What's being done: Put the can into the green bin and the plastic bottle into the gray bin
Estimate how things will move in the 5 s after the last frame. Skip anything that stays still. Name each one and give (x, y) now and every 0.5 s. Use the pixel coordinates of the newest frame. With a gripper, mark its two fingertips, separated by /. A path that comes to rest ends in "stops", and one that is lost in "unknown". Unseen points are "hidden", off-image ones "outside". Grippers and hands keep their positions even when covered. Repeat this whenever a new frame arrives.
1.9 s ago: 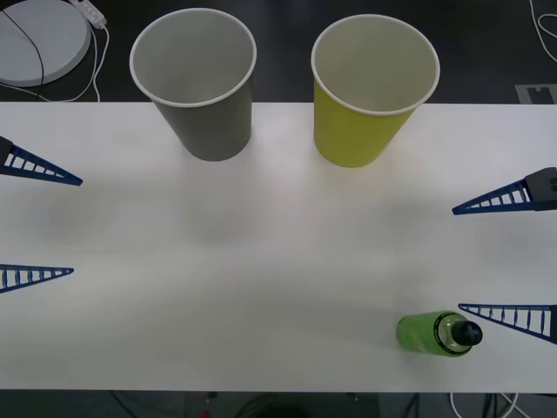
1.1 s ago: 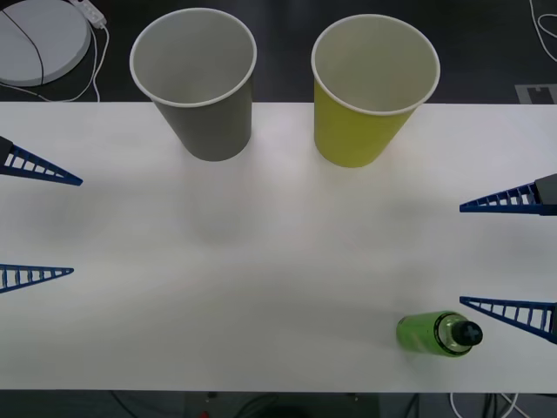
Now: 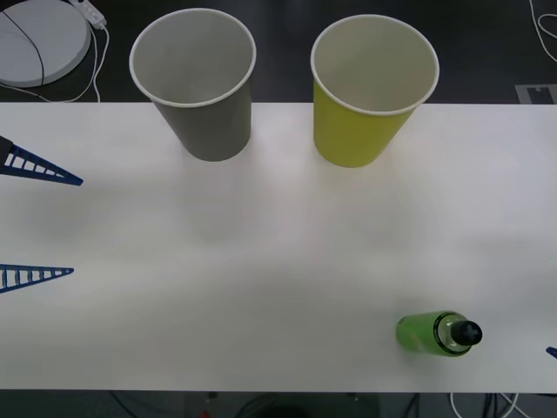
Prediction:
robot's right gripper: (546, 344)/(555, 258) outside outside outside (525, 416)/(549, 348) (492, 400)/(517, 336) (474, 392)/(499, 329) (457, 383)/(481, 321) (446, 374)/(470, 313) (435, 366)/(458, 306) (421, 356)/(445, 295)

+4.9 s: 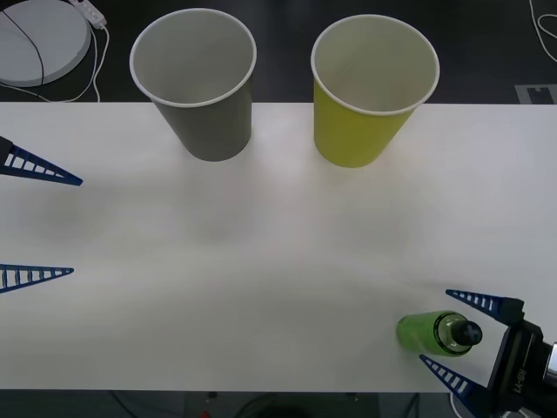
green plastic bottle with black cap: (437, 334) (437, 334) (436, 331) (434, 328) (431, 307) (426, 277) (417, 245) (399, 209) (379, 178) (360, 146) (339, 122)
robot's right gripper: (423, 358)/(447, 297) (418, 359)/(441, 297) (424, 339)/(433, 315) (424, 331)/(428, 319) (418, 311)/(423, 299) (409, 273)/(415, 261) (400, 239)/(406, 226) (378, 199)/(386, 187) (353, 163)/(362, 152) (338, 128)/(348, 119) (316, 102)/(328, 96)

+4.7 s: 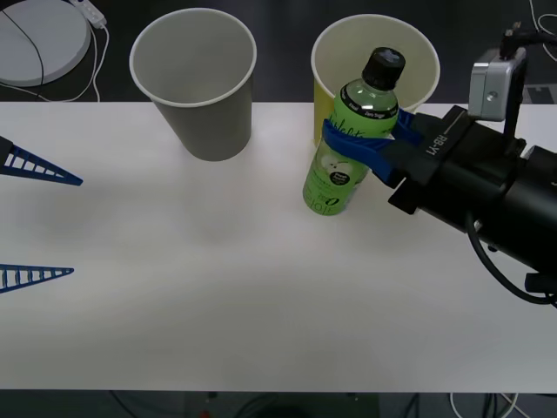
green plastic bottle with black cap: (353, 135) (332, 115) (310, 96) (285, 68) (262, 43) (251, 36) (234, 28) (221, 21) (207, 14) (196, 8) (191, 5)
robot's right gripper: (331, 117)/(341, 109) (310, 99)/(322, 93) (285, 72)/(299, 66) (255, 31)/(269, 26) (239, 8)/(253, 4) (228, 1)/outside outside outside outside outside outside

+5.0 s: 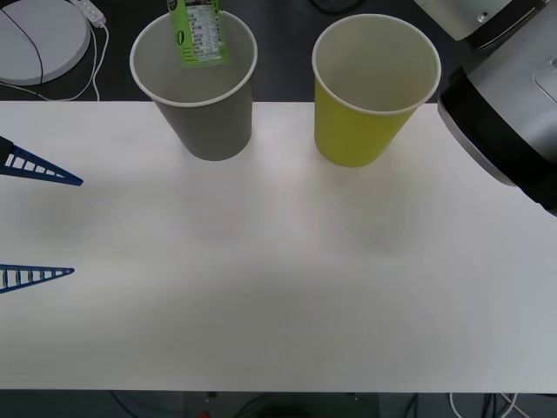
green plastic bottle with black cap: (191, 5) (191, 31) (191, 57) (193, 77) (212, 78) stops
robot's right gripper: outside outside outside outside outside outside (134, 5)/outside (149, 26)/(224, 5) (167, 38)/(237, 17) (182, 40)/(250, 17) (198, 50)/(262, 20)

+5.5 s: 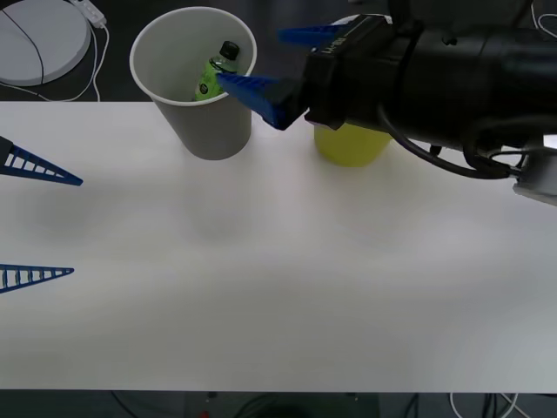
robot's right gripper: (222, 76)/(280, 35) (244, 112)/(291, 60) (295, 165)/(314, 104) (382, 193)/(378, 124) (464, 220)/(444, 143) (511, 244)/(487, 161) (535, 257)/(506, 170) (546, 262)/(519, 168) (553, 270)/(526, 174) (553, 279)/(524, 181) (532, 295)/(508, 199)

